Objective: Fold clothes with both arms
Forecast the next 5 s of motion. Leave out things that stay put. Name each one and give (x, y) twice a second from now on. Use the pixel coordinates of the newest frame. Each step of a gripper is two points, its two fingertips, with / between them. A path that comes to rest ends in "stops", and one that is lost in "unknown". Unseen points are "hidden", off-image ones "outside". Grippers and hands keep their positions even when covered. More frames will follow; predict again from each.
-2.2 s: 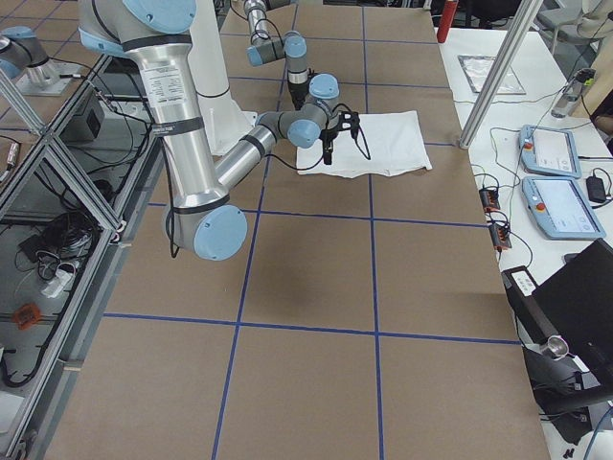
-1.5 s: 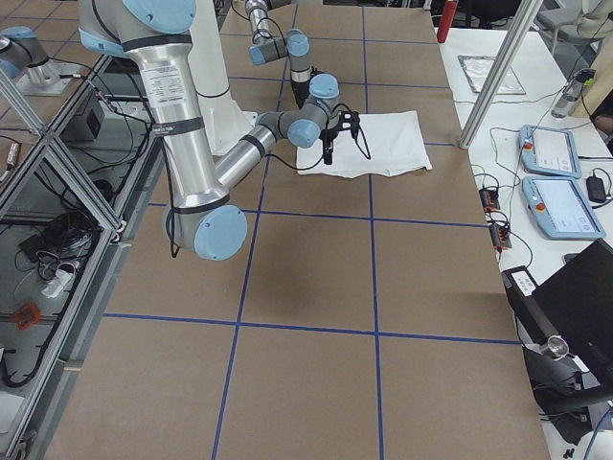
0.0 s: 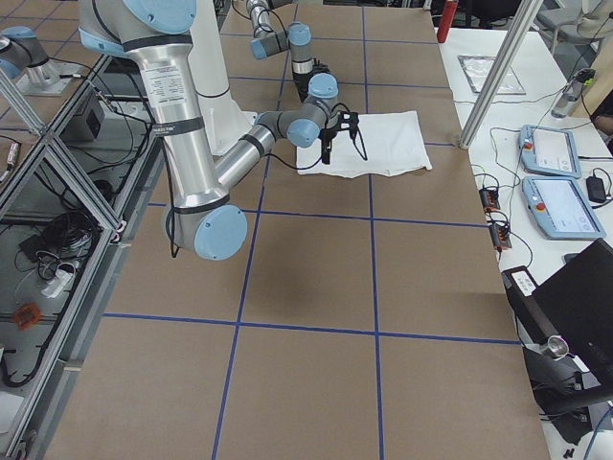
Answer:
robot's right gripper: (329, 143)/(328, 163) (318, 143)/(311, 161) (300, 146)/(289, 160) (302, 149)/(288, 162) (303, 153)/(289, 165) (303, 154)/(289, 166) (301, 156)/(293, 163) (303, 151)/(302, 152) (306, 148)/(306, 148) (308, 147)/(303, 153) (309, 149)/(295, 162)

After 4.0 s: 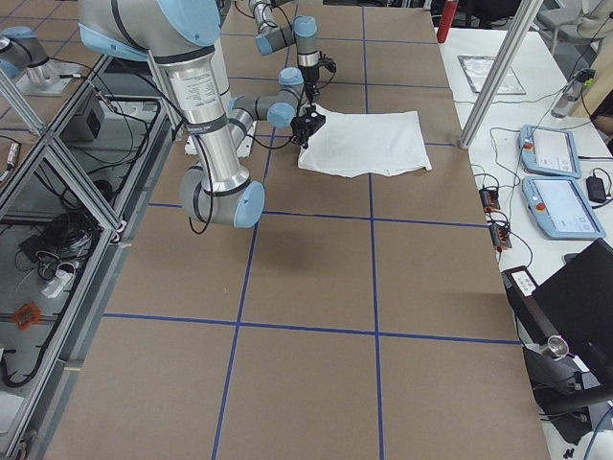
white cloth garment: (362, 144) (362, 144) (362, 144) (362, 144) (363, 143) (364, 142) (352, 141) (328, 140) (320, 140) (324, 141) (329, 141)
robot's left gripper: (313, 111)/(313, 111) (313, 111)/(313, 111) (313, 111)/(313, 111) (312, 111)/(313, 112) (312, 111)/(313, 112) (312, 111)/(313, 111) (308, 109)/(308, 109) (275, 105)/(275, 106) (264, 97)/(265, 97) (292, 92)/(292, 92) (317, 96)/(317, 96)
robot's right gripper: (306, 148)/(306, 148) (308, 147)/(303, 153) (309, 149)/(295, 162) (309, 152)/(295, 164) (307, 155)/(298, 162) (305, 155)/(304, 155) (301, 144)/(300, 144) (274, 126)/(273, 127) (268, 123)/(267, 124) (292, 125)/(291, 126) (315, 132)/(314, 133)

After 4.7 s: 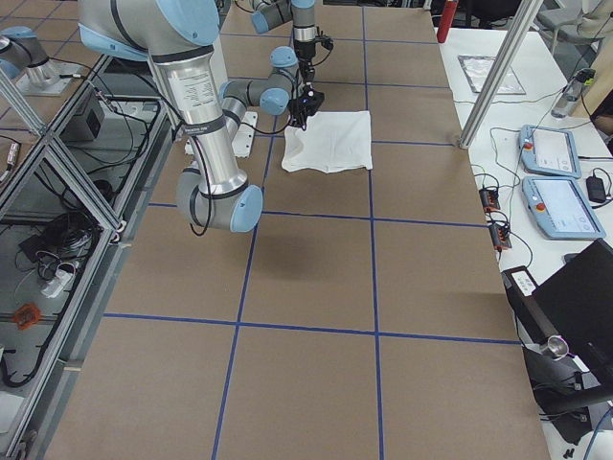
white cloth garment: (327, 141) (330, 141) (334, 142) (337, 142) (339, 141) stops
robot's left gripper: (304, 91)/(305, 91) (322, 96)/(323, 97) (336, 98)/(336, 99) (346, 104)/(347, 104) (354, 107)/(354, 107) (356, 105)/(357, 106) (357, 102)/(362, 105) (358, 94)/(367, 100) (362, 87)/(369, 93) stops
robot's right gripper: (301, 128)/(301, 129) (321, 132)/(320, 132) (335, 130)/(335, 131) (348, 134)/(347, 135) (353, 138)/(353, 139) (353, 140)/(353, 140) (359, 134)/(351, 144) (360, 129)/(350, 144) (342, 132)/(339, 147) (348, 137)/(350, 150) (371, 136)/(374, 149)

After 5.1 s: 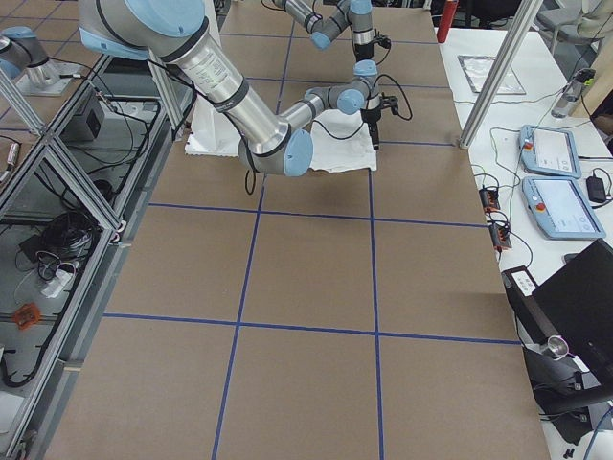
robot's left gripper: (363, 83)/(371, 89) (370, 68)/(372, 76) (376, 32)/(375, 42) (377, 16)/(376, 25) (372, 13)/(370, 24) outside/(365, 2) outside/(355, 2) outside/(349, 4) outside/(347, 4) stops
robot's right gripper: (374, 136)/(377, 149) (391, 139)/(395, 154) (395, 166)/(403, 184) (380, 210)/(387, 232) (375, 246)/(378, 271) (366, 272)/(365, 303) (337, 293)/(334, 327) (333, 295)/(329, 329) (339, 286)/(334, 320) stops

